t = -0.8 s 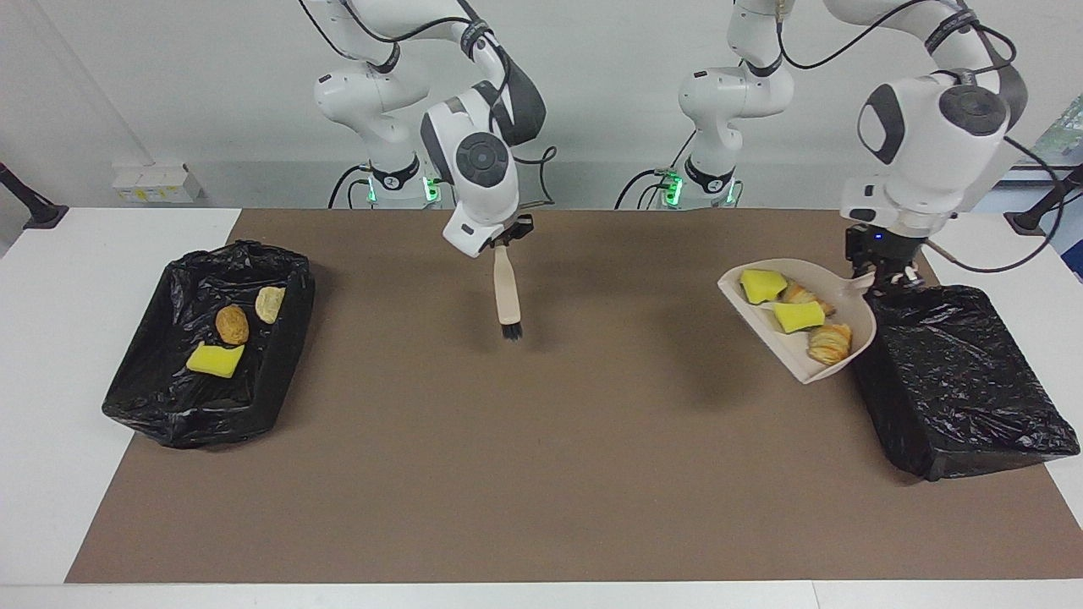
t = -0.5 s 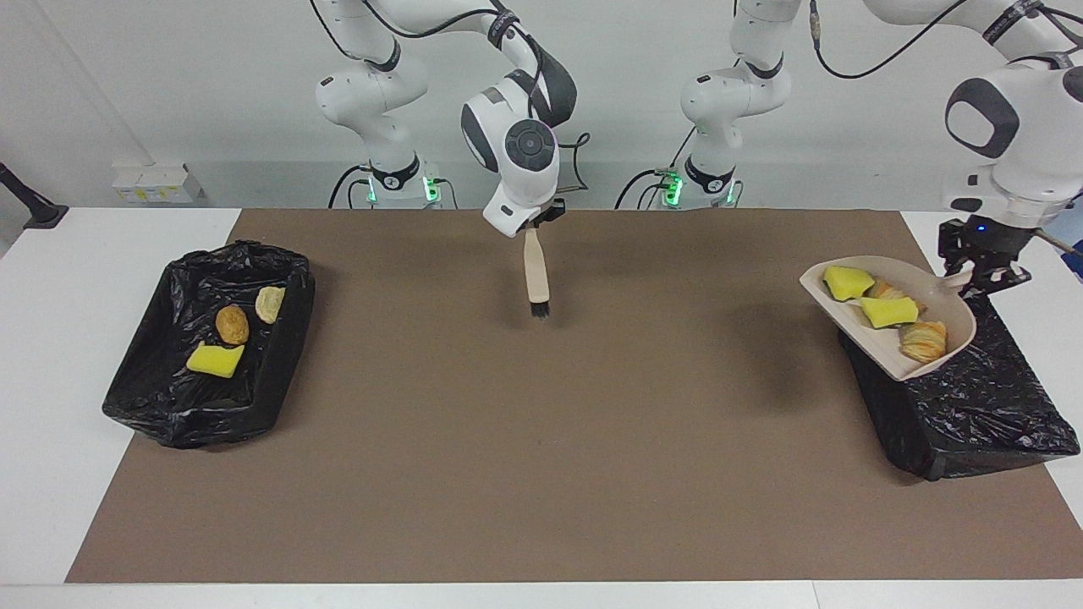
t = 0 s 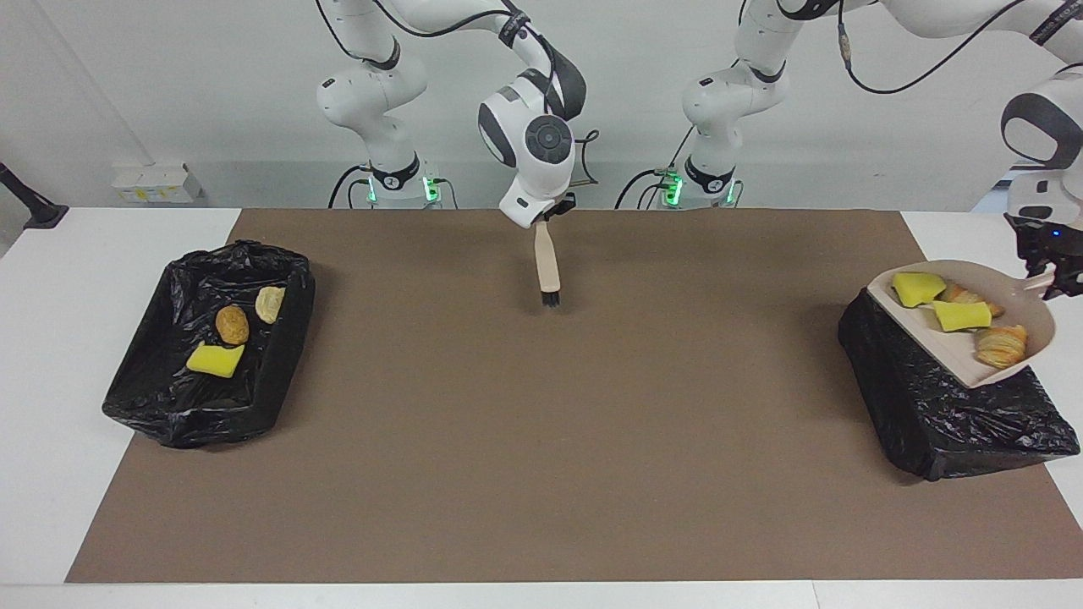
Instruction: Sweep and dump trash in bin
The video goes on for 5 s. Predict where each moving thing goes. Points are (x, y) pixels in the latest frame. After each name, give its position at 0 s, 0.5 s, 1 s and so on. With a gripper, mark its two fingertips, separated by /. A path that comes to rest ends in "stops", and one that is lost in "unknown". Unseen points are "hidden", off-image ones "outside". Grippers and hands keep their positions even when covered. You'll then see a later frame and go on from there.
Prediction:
beige dustpan: (966, 318) (1024, 331) (1031, 315) (1007, 284) (909, 304) (690, 352) (625, 370) (595, 392) (574, 404) (559, 408) (555, 406)
yellow and green sponge: (917, 288) (985, 298) (922, 303) (914, 299) hidden (922, 304) stops
yellow sponge: (961, 315) (1009, 331) (947, 352) (951, 360) stops
croissant: (970, 301) (1042, 311) (967, 316) (900, 328) hidden (900, 328) stops
croissant: (1000, 345) (1051, 360) (959, 382) (936, 414) stops
robot's left gripper: outside outside outside outside (895, 272)/(910, 285) (718, 292)/(733, 299) (633, 312)/(649, 316) (580, 348)/(596, 350) (558, 353)/(574, 355) (552, 349)/(587, 354) (627, 332)/(677, 333)
robot's right gripper: (537, 221)/(548, 221) (534, 224)/(558, 222) (474, 256)/(519, 251) (385, 281)/(435, 273) (305, 284)/(361, 281) (254, 245)/(314, 246) (230, 217)/(292, 220) (212, 212)/(274, 216) (227, 209)/(289, 210) (231, 199)/(292, 201) (230, 194)/(291, 197)

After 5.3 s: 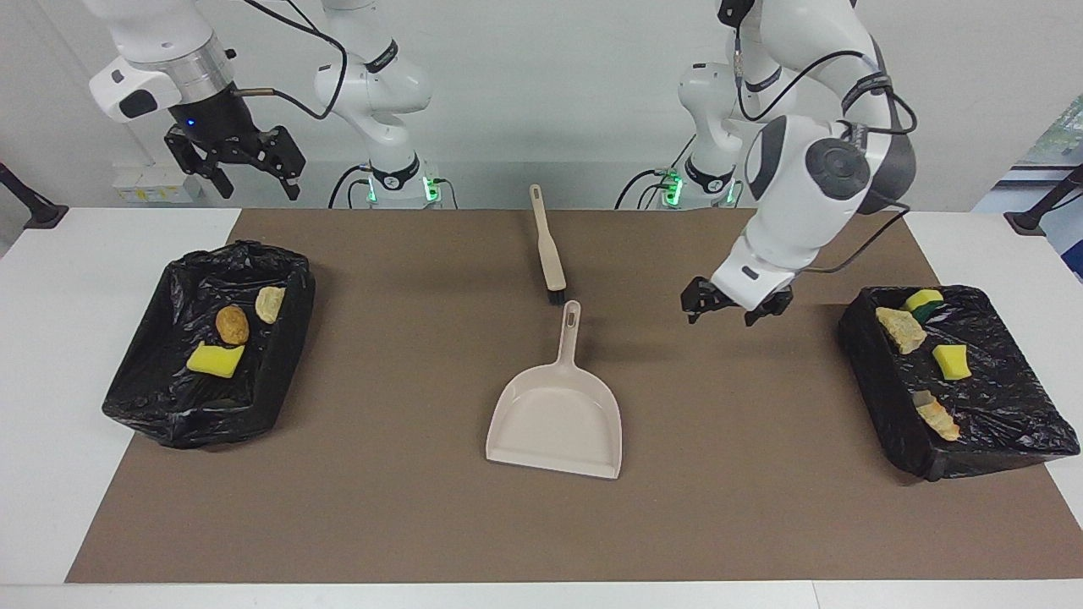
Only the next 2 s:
robot's left gripper: (700, 318)/(753, 320) (802, 257)/(859, 263) (822, 218)/(883, 224) (833, 205)/(894, 211) (845, 200)/(906, 207)

